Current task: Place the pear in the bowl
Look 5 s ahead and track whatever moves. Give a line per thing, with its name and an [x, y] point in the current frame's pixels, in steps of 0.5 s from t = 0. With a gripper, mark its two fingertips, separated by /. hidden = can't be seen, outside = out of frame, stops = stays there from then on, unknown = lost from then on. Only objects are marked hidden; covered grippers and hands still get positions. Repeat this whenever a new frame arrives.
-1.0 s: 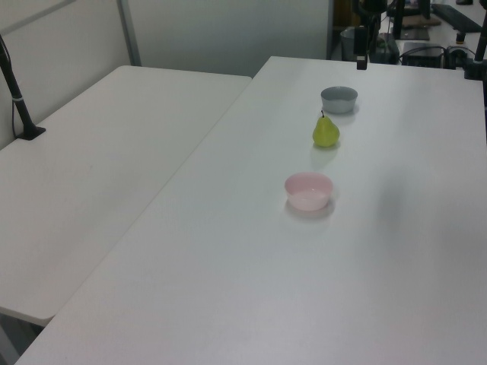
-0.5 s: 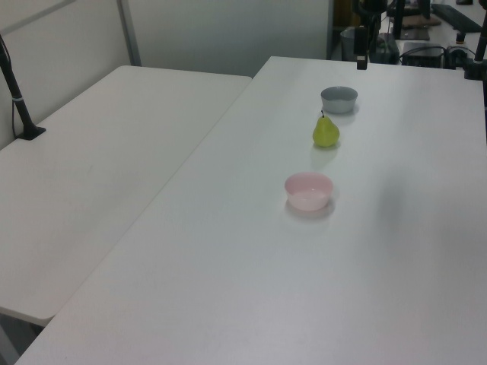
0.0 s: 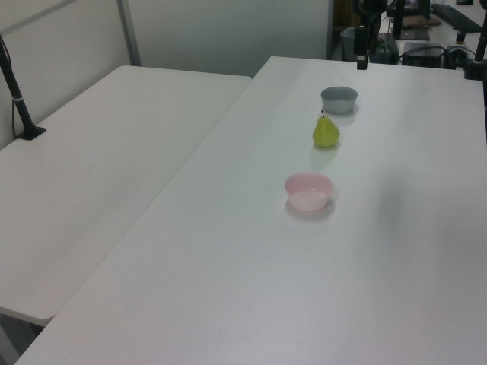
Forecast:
green pear: [326, 132] [326, 132] [326, 132] [326, 132] [326, 132] [325, 132] [328, 111] [336, 78] [328, 81] [317, 104] [314, 130]
gripper: [371, 52]/[362, 69] [366, 57]/[358, 73] [349, 73]/[343, 89] [334, 104]/[329, 121] [328, 125]/[324, 142] [328, 127]/[325, 143] [331, 106]/[326, 121] [341, 70]/[336, 84] [335, 73]/[329, 88] [320, 96]/[315, 113] [318, 123]/[313, 142]

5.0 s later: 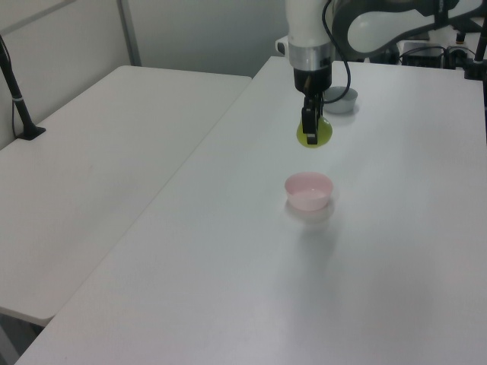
green pear: [314, 129] [316, 152] [312, 164] [309, 170] [307, 176] [308, 180] [307, 184] stops
gripper: [318, 122]/[313, 142] [321, 144]/[317, 164] [315, 158]/[310, 177] [312, 163]/[306, 182] [310, 169]/[305, 188] [311, 171]/[306, 191] [312, 169]/[304, 191] [314, 155]/[306, 177] [335, 103]/[326, 123] [370, 57]/[364, 72] [373, 50]/[366, 65]

